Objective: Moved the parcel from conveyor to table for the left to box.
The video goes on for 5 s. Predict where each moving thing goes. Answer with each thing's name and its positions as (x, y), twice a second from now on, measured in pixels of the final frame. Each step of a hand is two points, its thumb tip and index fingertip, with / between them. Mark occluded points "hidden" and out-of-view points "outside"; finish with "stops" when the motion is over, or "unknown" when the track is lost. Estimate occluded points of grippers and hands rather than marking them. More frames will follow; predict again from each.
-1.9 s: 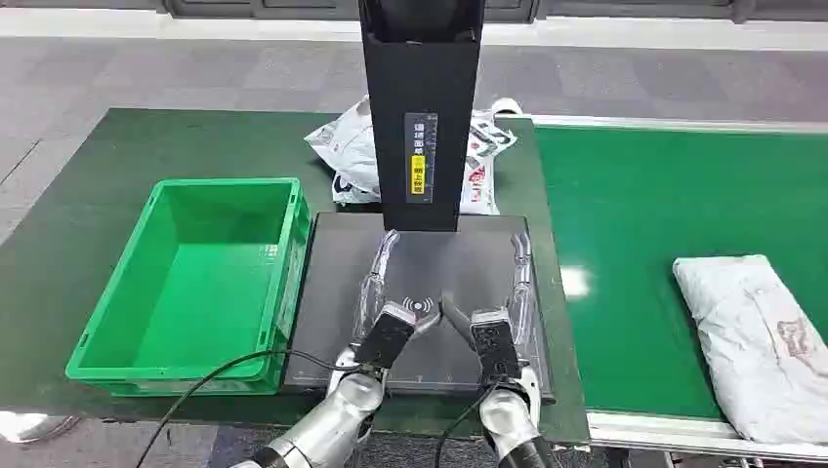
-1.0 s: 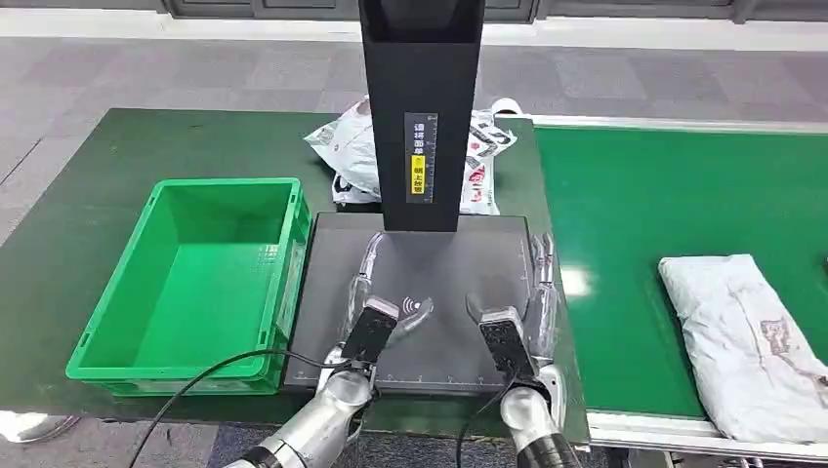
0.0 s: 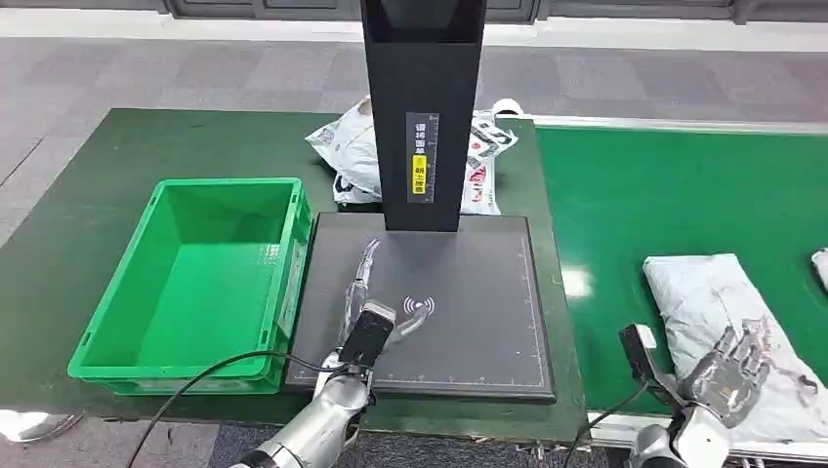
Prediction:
white plastic parcel with red print: (730, 346) (718, 343) (690, 334) (604, 304) (519, 275) (480, 275) (427, 285) (433, 293) (453, 301) (456, 307) (401, 261)
white plastic parcel with red print: (822, 271) (818, 279) (815, 283) (813, 286) (810, 289) (807, 294) (805, 300) (803, 305) (801, 310) (798, 315) (794, 319)
left robot hand: (430, 305)/(378, 240) (424, 306)/(374, 239) (413, 304)/(358, 242) (416, 303)/(362, 238) (420, 303)/(367, 235) (418, 299)/(365, 232) (416, 291)/(362, 227) (412, 306)/(377, 239) (409, 327)/(397, 256) (417, 320)/(409, 267) (371, 268)/(361, 230)
right robot hand: (665, 371)/(730, 328) (673, 363)/(710, 358) (648, 358)/(684, 349) (568, 335)/(599, 317) (487, 311)/(513, 284) (453, 315)/(474, 288) (419, 338)/(429, 309) (465, 319)/(515, 276) (530, 290)/(633, 230) (533, 291)/(634, 234) (536, 291)/(637, 237)

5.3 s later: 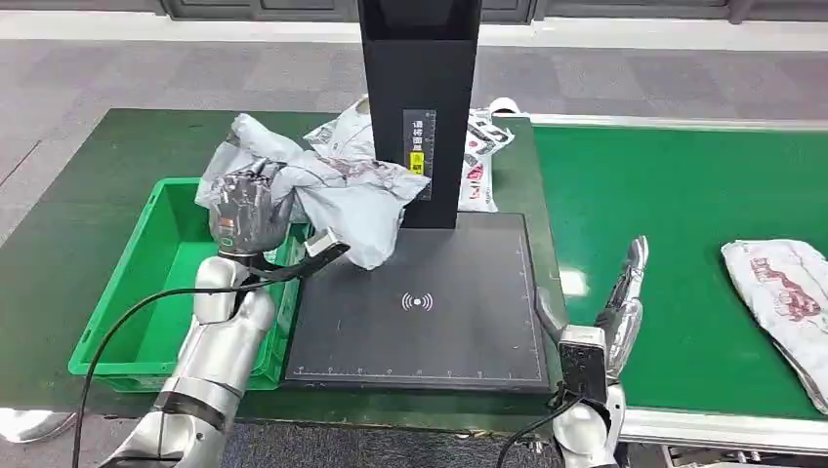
white plastic parcel with red print: (314, 187) (259, 196) (203, 204) (170, 206) (171, 203) (162, 221) (166, 251) (175, 272) stops
white plastic parcel with red print: (790, 321) (784, 320) (777, 320) (770, 319) (763, 319) (756, 319) (749, 318) (743, 318) (736, 318) (730, 317) (712, 312)
left robot hand: (294, 197)/(277, 163) (261, 206)/(247, 175) (229, 216)/(216, 188) (213, 211)/(191, 182) (227, 190)/(181, 150) (272, 204)/(211, 142) (353, 235)/(300, 169) (421, 273)/(380, 205) (430, 293)/(392, 224) (428, 295)/(387, 228) (420, 295)/(376, 230)
right robot hand: (538, 290)/(639, 238) (545, 292)/(646, 243) (551, 295)/(653, 249) (555, 298)/(657, 254) (555, 302)/(655, 257) (554, 296)/(648, 250) (551, 295)/(635, 248) (572, 311)/(646, 259) (634, 344)/(703, 294) (697, 380)/(758, 349) (695, 364)/(733, 361)

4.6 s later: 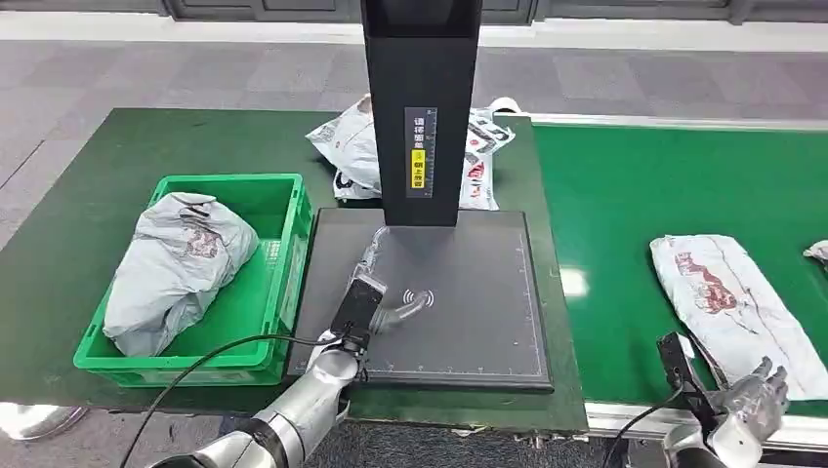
white plastic parcel with red print: (728, 317) (708, 310) (600, 271) (546, 280) (492, 289) (437, 297) (439, 303) (441, 308) (458, 323) (414, 283) (213, 168)
white plastic parcel with red print: (819, 256) (815, 265) (815, 268) (813, 273) (811, 279) (809, 284) (806, 289) (803, 293) (800, 298) (797, 301) (793, 304)
left robot hand: (427, 295)/(386, 229) (418, 295)/(374, 230) (410, 296)/(366, 233) (401, 290)/(353, 228) (391, 285)/(339, 224) (382, 279)/(326, 220) (398, 304)/(357, 239) (414, 328)/(388, 257) (440, 335)/(428, 299) (391, 269)/(379, 246) (198, 181)/(175, 141)
right robot hand: (709, 387)/(766, 361) (692, 358)/(724, 361) (633, 318)/(668, 314) (564, 329)/(585, 311) (495, 340)/(502, 308) (426, 352)/(419, 305) (442, 337)/(468, 274) (458, 323)/(516, 243) (510, 294)/(573, 236) (525, 291)/(591, 242) (530, 304)/(599, 256)

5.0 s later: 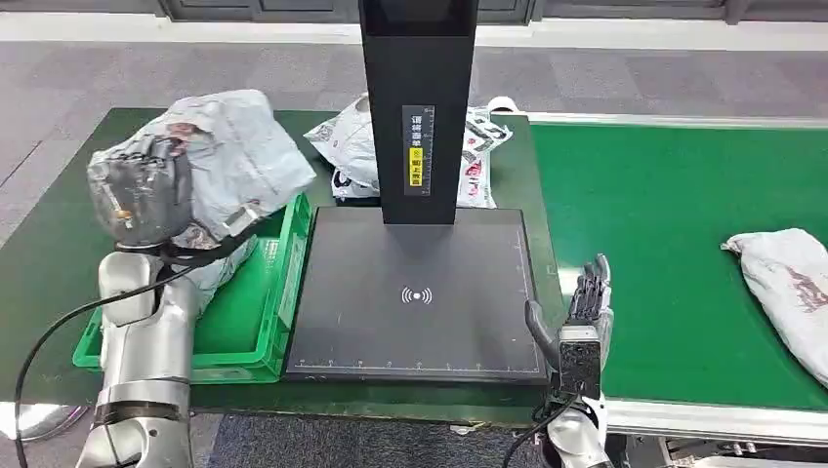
white plastic parcel with red print: (213, 168) (204, 213) (230, 224) stops
white plastic parcel with red print: (793, 304) (788, 308) (781, 310) (775, 312) (768, 313) (762, 313) (756, 313) (749, 313) (743, 313) (737, 312) (732, 312)
left robot hand: (198, 181)/(175, 141) (213, 215)/(194, 180) (263, 246)/(250, 221) (246, 198)/(204, 142) (233, 191)/(190, 134) (313, 215)/(269, 154) (387, 251)/(345, 185) (426, 285)/(387, 215) (424, 286)/(382, 218) (420, 285)/(376, 219) (416, 285)/(371, 220)
right robot hand: (530, 304)/(599, 256) (532, 301)/(600, 252) (536, 296)/(603, 244) (533, 301)/(602, 251) (534, 301)/(603, 252) (522, 285)/(585, 234) (505, 279)/(562, 227) (488, 285)/(542, 235) (494, 286)/(550, 240) (514, 288)/(575, 242) (533, 290)/(599, 244)

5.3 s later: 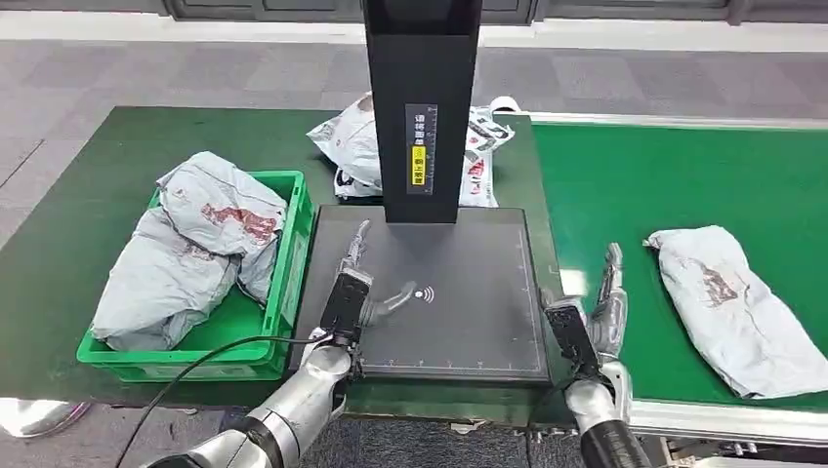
white plastic parcel with red print: (728, 312) (723, 312) (716, 311) (709, 308) (680, 291) (590, 239) (475, 250) (412, 282) (402, 295) (406, 303) (392, 290)
left robot hand: (414, 284)/(367, 221) (410, 286)/(363, 222) (406, 287)/(358, 222) (403, 287)/(355, 222) (394, 286)/(345, 224) (385, 285)/(336, 224) (386, 279)/(337, 221) (389, 271)/(335, 218) (390, 281)/(341, 222) (390, 295)/(349, 228) (383, 293)/(349, 226)
right robot hand: (545, 291)/(613, 246) (659, 343)/(742, 317) (724, 377)/(801, 363) (716, 382)/(756, 371) (677, 341)/(707, 336) (611, 290)/(640, 275) (487, 303)/(507, 285) (414, 346)/(421, 322) (427, 342)/(449, 299) (462, 326)/(506, 262) (486, 315)/(543, 239)

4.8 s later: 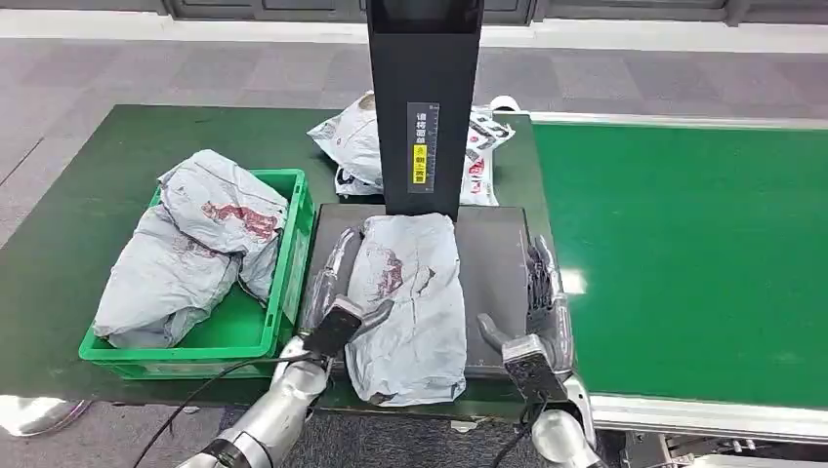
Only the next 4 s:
white plastic parcel with red print: (408, 308) (369, 265) (331, 222) (292, 178) (200, 179) (191, 184) (204, 189) stops
left robot hand: (391, 304)/(353, 231) (370, 277)/(342, 217) (350, 250)/(331, 203) (330, 222)/(320, 189) (255, 208)/(235, 176) (249, 209)/(226, 168) (260, 214)/(236, 160) (261, 189)/(222, 138) (260, 164)/(206, 116)
right robot hand: (483, 317)/(540, 239) (491, 313)/(549, 240) (500, 310)/(558, 241) (508, 306)/(567, 242) (514, 312)/(574, 248) (517, 312)/(577, 252) (520, 312)/(579, 255) (523, 289)/(578, 238) (527, 266)/(576, 220)

